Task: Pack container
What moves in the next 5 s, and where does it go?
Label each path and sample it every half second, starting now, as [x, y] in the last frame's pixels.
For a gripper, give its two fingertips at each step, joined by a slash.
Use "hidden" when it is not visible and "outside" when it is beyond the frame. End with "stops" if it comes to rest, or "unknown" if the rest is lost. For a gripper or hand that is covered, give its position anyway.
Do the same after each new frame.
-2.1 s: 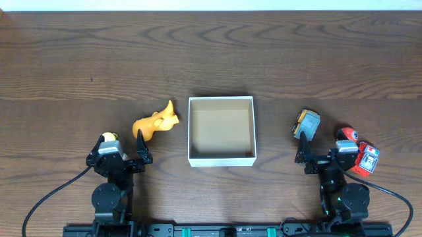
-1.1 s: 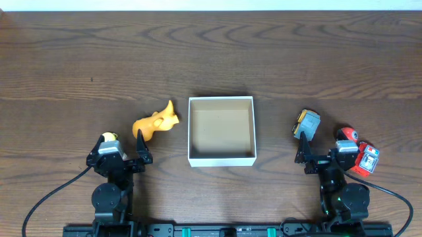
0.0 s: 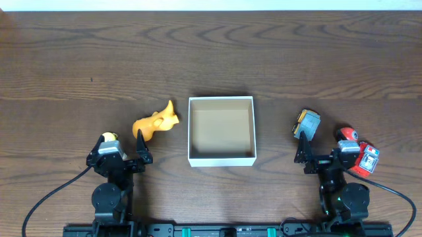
yellow and blue toy truck: [307, 125] [307, 125] [307, 125] [307, 125] [307, 125] [307, 125] [307, 126] [309, 128] [287, 125] [250, 118] hidden
robot's left gripper: [104, 137]/[138, 131] [102, 144]/[135, 134] [98, 129]/[134, 116] [103, 131]/[138, 118] stops
robot's right gripper: [302, 132]/[336, 132] [302, 124]/[335, 125] [302, 99]/[339, 104] [304, 97]/[337, 109] [298, 110]/[329, 123] [294, 125]/[323, 137] [299, 129]/[318, 138] [299, 130]/[318, 138] [294, 99]/[315, 104] [235, 115]/[257, 113] [222, 123]/[242, 123]

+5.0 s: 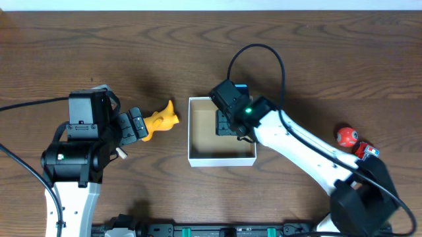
white cardboard box: [222, 131] [227, 131] [231, 130] [231, 130] stops
yellow and blue toy truck: hidden [239, 124] [239, 125] [238, 125] [238, 125] [239, 125] hidden hidden [251, 120] stops
robot's right gripper: [222, 123]/[242, 123] [227, 124]/[248, 126] [224, 124]/[250, 126] [224, 107]/[251, 108] [222, 127]/[229, 123] [214, 124]/[222, 120] [224, 120]/[234, 117] [221, 120]/[239, 116] [227, 95]/[251, 89] [365, 96]/[400, 124] [360, 140]/[386, 168]

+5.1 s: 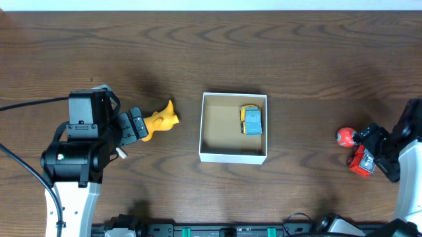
red toy truck: [364, 159] [364, 159] [363, 158] [363, 158] [362, 157] [361, 157] [351, 134] [340, 105] [299, 94] hidden hidden
robot's right gripper: [360, 143]/[386, 170] [353, 151]/[379, 176] [351, 153]/[375, 176] [350, 154]/[373, 176] [351, 154]/[373, 174] [353, 157]/[370, 172] [350, 159]/[366, 174] [339, 108]/[361, 117] [254, 103]/[275, 99] [229, 104]/[249, 103] [215, 121]/[235, 120]

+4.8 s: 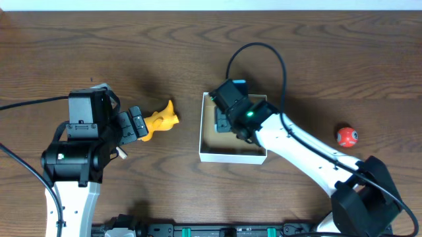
robot's right gripper: [220, 117]/[239, 116] [216, 124]/[235, 124] [220, 121]/[238, 124] [216, 119]/[239, 122] [213, 110]/[236, 111] [216, 101]/[220, 101] [211, 105]/[212, 105] [212, 112]/[213, 112] [216, 110]/[217, 110] [213, 109]/[217, 109] [215, 107]/[215, 107]

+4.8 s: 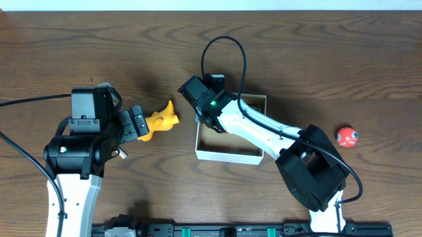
red ball with eye pattern: [347, 137] [347, 137] [347, 137] [347, 137] [347, 137] [347, 137] [347, 137] [347, 137] [347, 138] hidden [235, 90]
robot's right gripper: [213, 108]/[215, 108] [215, 107]/[215, 107] [218, 107]/[219, 107] [225, 100]/[228, 99] [298, 82]/[326, 94] [347, 103]/[376, 128] [341, 125]/[365, 150] [338, 128]/[358, 149] [346, 138]/[347, 139] [308, 89]/[311, 90] [231, 96]/[234, 95]

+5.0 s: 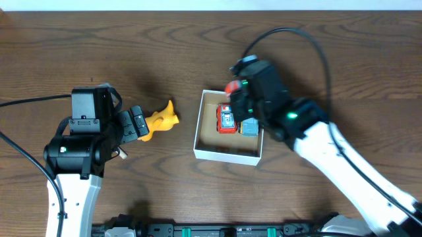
red ball with eye pattern: [235, 90] [210, 104] [209, 107] [210, 107] hidden hidden [208, 113] hidden hidden hidden hidden
robot's right gripper: [231, 96]/[234, 95] [209, 110]/[212, 109] [202, 114]/[216, 107] [202, 112]/[218, 104] [201, 101]/[220, 92] [211, 99]/[212, 99] [210, 121]/[210, 121] [206, 134]/[206, 134] [207, 130]/[207, 130] [208, 120]/[208, 120] [205, 117]/[205, 117]

